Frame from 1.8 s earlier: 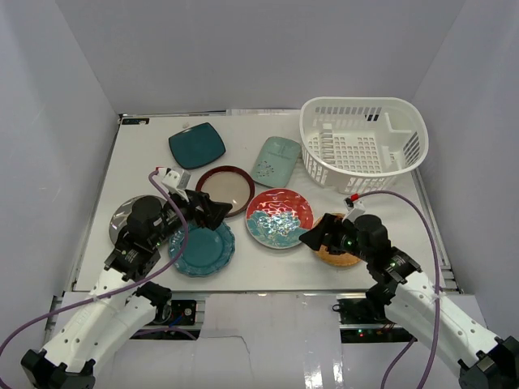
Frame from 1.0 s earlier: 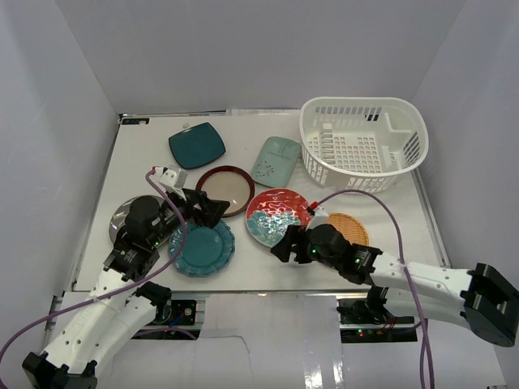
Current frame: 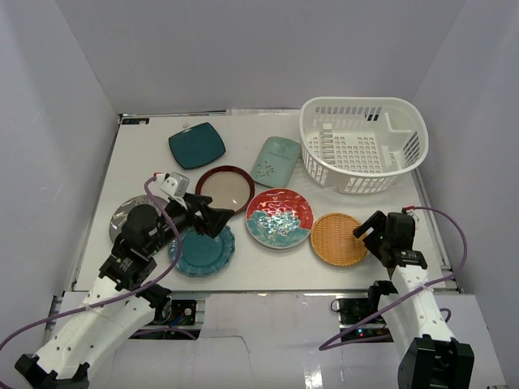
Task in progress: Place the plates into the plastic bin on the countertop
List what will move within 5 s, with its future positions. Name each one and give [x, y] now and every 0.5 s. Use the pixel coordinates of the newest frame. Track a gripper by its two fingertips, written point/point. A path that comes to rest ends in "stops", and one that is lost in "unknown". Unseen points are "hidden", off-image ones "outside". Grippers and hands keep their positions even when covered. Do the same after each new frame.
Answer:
orange woven plate: [340, 239] [339, 236] [338, 231] [332, 219] [342, 151] [347, 147] [354, 153] [363, 159] stops
robot's right gripper: [354, 232]/[370, 247] [358, 238]/[362, 242] [372, 224]/[373, 225] [358, 209]/[359, 209] [368, 139]/[368, 140] [368, 146]/[369, 146] [385, 136]/[386, 136] [376, 147]/[395, 160] [326, 157]/[347, 161] [304, 225]/[316, 232] [301, 223]/[301, 223]

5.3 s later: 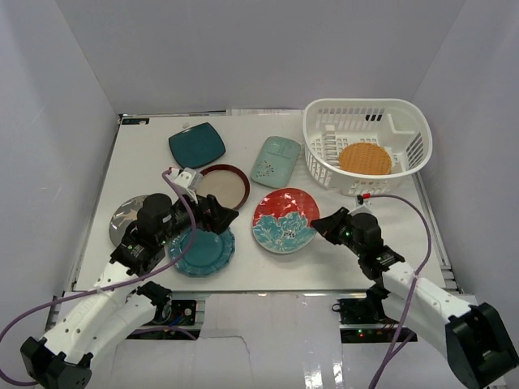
red and teal floral plate: [285, 220] [322, 161] [365, 131] [366, 149] [367, 153] stops
teal scalloped plate: [201, 246] [201, 246] [201, 246] [201, 246] [201, 246] [201, 246] [201, 247] [200, 247] [231, 239] [323, 158] [369, 138]
robot's left gripper: [217, 201]/[237, 211] [212, 196]/[233, 206] [214, 197]/[235, 208] [215, 197]/[235, 208] [215, 197]/[235, 208] [214, 197]/[235, 207] [199, 191]/[223, 197] [197, 191]/[222, 197] [195, 191]/[219, 196] stops
robot's right gripper: [312, 221]/[312, 221] [369, 134]/[369, 135] [386, 141]/[387, 142] [387, 143]/[395, 151] [390, 139]/[411, 153] [304, 161]/[325, 162] [235, 234]/[250, 234] [224, 237]/[227, 238] [253, 238]/[254, 238] [363, 138]/[363, 139] [390, 149]/[390, 150]

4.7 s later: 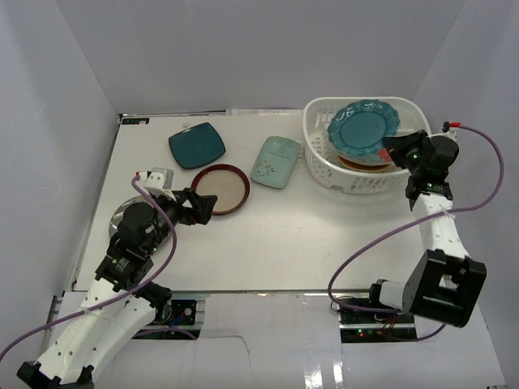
teal scalloped plate: [363, 129] [373, 143] [364, 145] stops
beige plate with dark red rim: [220, 189] [220, 189] [220, 189] [220, 189] [220, 189] [223, 187] [218, 202] [241, 195] [266, 186] [346, 133] [360, 136]
robot's left gripper: [191, 191]/[216, 195] [193, 192]/[218, 197] [194, 192]/[219, 197] [201, 199]/[224, 197] [193, 223]/[210, 211] [200, 204]/[203, 201] [194, 210]/[194, 210] [206, 217]/[206, 217] [208, 202]/[221, 201] [199, 183]/[222, 188] [206, 190]/[231, 195]
robot's right gripper: [384, 139]/[384, 139] [393, 151]/[393, 152] [398, 140]/[406, 150] [301, 177]/[309, 177] [276, 225]/[286, 222] [273, 228]/[282, 224] [266, 223]/[284, 215] [256, 216]/[274, 212] [271, 195]/[272, 195] [370, 132]/[372, 134] [381, 142]/[383, 144]

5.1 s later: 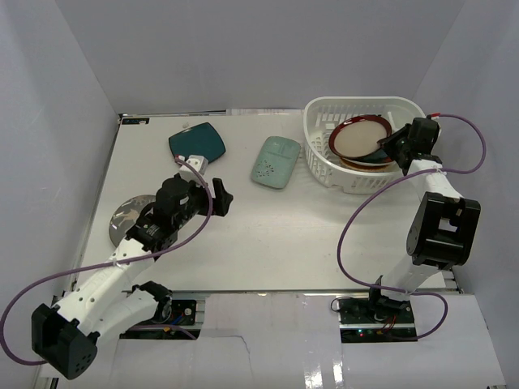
dark teal square plate: [197, 146] [197, 146] [197, 146] [197, 146] [197, 146] [201, 149] [207, 164] [237, 174] [271, 165] [348, 130] [375, 129]
robot's left gripper: [206, 191]/[231, 196] [215, 178]/[240, 179] [189, 172]/[207, 159] [161, 161]/[171, 149] [177, 158]/[182, 149] [186, 163]/[186, 163] [190, 177]/[190, 177] [209, 178]/[209, 178] [233, 179]/[235, 174] [265, 187]/[281, 196] [249, 190]/[269, 202]
robot's right gripper: [381, 142]/[383, 144] [385, 138]/[394, 150] [358, 125]/[373, 136] [278, 160]/[293, 158] [268, 174]/[283, 170] [266, 175]/[281, 171] [253, 167]/[270, 164] [250, 162]/[266, 161] [278, 164]/[279, 165] [383, 117]/[385, 119] [387, 136]/[389, 138]

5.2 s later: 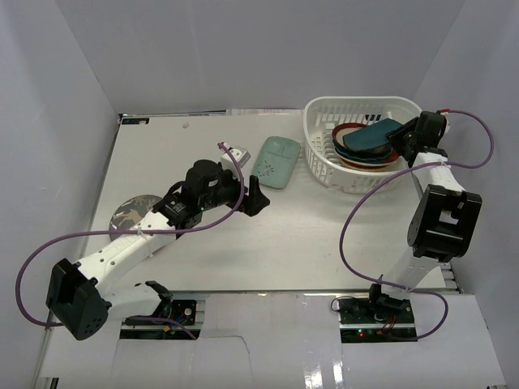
dark teal square plate: [374, 135] [362, 136] stops
light green rectangular plate: [276, 162] [276, 162] [276, 162] [275, 162] [271, 169] [255, 200] [256, 191] [311, 136] [363, 119] [360, 134] [360, 133]
robot's left gripper: [248, 189]/[269, 201] [246, 189]/[268, 199] [235, 180]/[255, 176] [248, 166]/[259, 163] [253, 169]/[253, 169] [236, 206]/[236, 206] [230, 201]/[234, 201] [226, 182]/[248, 192] [229, 191]/[252, 204] [226, 189]/[250, 201] [213, 184]/[240, 192]
robot's right gripper: [387, 134]/[391, 140] [384, 135]/[395, 148] [314, 162]/[318, 162] [287, 205]/[293, 203] [284, 206]/[299, 201] [270, 214]/[287, 212] [262, 209]/[263, 209] [326, 136]/[327, 137] [365, 141]/[365, 141] [365, 138]/[372, 143] [311, 136]/[326, 139]

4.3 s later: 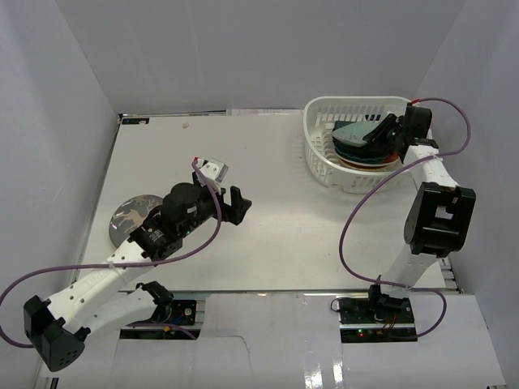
grey reindeer plate: [142, 224] [142, 224] [142, 224] [142, 224] [153, 229] [169, 235] [214, 218] [298, 156] [357, 121] [366, 125] [370, 128]
robot's left gripper: [226, 190]/[250, 201] [221, 187]/[246, 197] [178, 165]/[208, 166] [191, 165]/[219, 168] [193, 173]/[219, 180] [190, 173]/[216, 179] [184, 171]/[212, 176] [184, 172]/[212, 177] [189, 172]/[216, 178] [191, 173]/[218, 179] [197, 175]/[223, 182]
robot's right gripper: [364, 138]/[370, 143] [355, 129]/[368, 135] [237, 204]/[250, 202] [174, 218]/[186, 216] [165, 217]/[172, 218] [180, 222]/[180, 222] [222, 217]/[222, 217] [319, 128]/[319, 128] [380, 136]/[380, 136] [381, 137]/[383, 142] [387, 125]/[399, 142]

